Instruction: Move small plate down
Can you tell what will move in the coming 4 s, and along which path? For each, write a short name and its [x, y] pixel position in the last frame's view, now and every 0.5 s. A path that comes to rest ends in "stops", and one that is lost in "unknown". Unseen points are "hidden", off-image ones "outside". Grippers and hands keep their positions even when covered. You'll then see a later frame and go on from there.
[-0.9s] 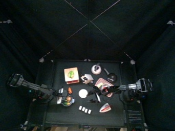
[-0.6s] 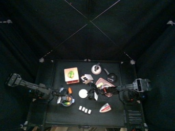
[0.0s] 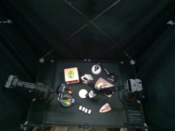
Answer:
robot's right gripper: [88, 94] [87, 94] [87, 93] [88, 94] [89, 94] [85, 95] [80, 95] stops

